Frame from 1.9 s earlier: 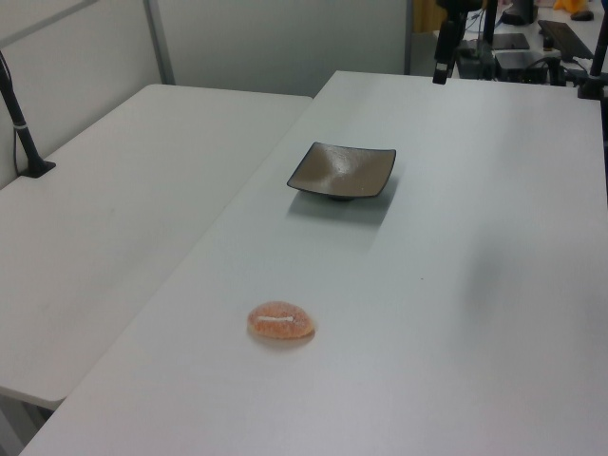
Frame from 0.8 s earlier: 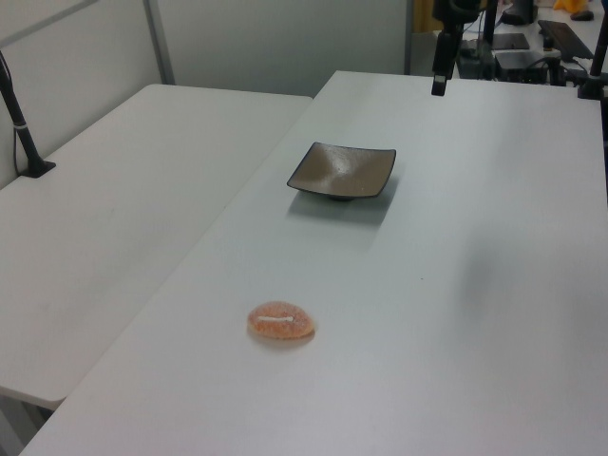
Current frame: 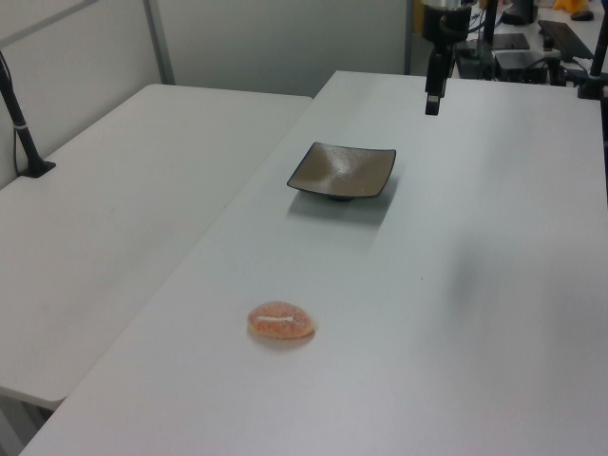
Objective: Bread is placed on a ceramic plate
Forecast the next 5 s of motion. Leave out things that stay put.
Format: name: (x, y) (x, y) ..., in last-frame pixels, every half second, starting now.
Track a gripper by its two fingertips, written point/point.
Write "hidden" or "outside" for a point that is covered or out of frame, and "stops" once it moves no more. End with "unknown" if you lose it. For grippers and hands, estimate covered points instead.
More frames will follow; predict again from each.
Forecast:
oval bread roll: (281, 321) (281, 321) (281, 321) (281, 321) (281, 321) (281, 321) (281, 321) (280, 322) (278, 322) (275, 302) (294, 226)
gripper: (436, 99)/(431, 115) (394, 110)/(388, 127) (331, 160)/(320, 180) (304, 208)/(293, 231) (294, 257)/(285, 284) (289, 288)/(279, 318) (285, 306)/(276, 338) (283, 309)/(276, 340) (278, 322)/(275, 333) (272, 312)/(271, 319) (287, 236)/(284, 243)

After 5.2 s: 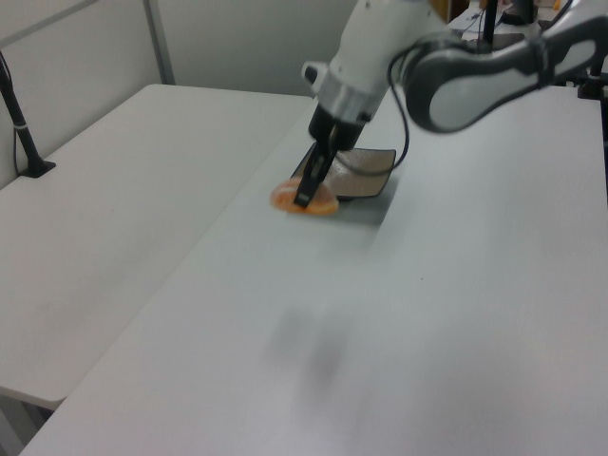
oval bread roll: (305, 197) (360, 137) (385, 104) (385, 92) (359, 113) (342, 141) (343, 162) (343, 172) stops
gripper: (300, 204)/(297, 210) (356, 140)/(356, 145) (390, 100)/(392, 104) (383, 95)/(385, 99) (356, 115)/(356, 120) (341, 147)/(340, 152) (341, 164)/(341, 169) (344, 169)/(342, 180) (344, 157)/(342, 178) (352, 113)/(347, 131) (411, 59)/(401, 70)

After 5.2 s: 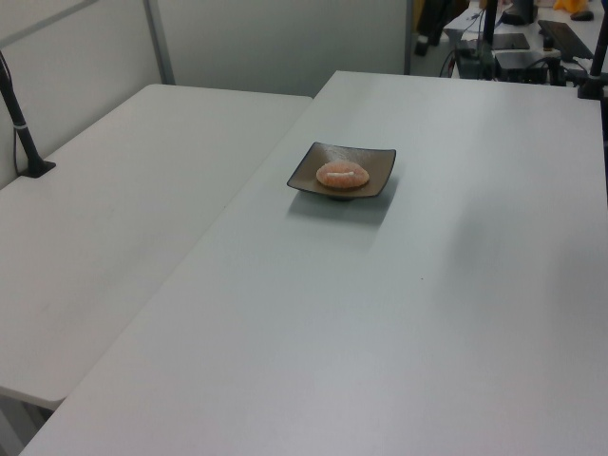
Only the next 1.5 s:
gripper: (434, 46)/(422, 56) (489, 33)/(471, 43) (468, 48)/(452, 59) (458, 51)/(445, 63)

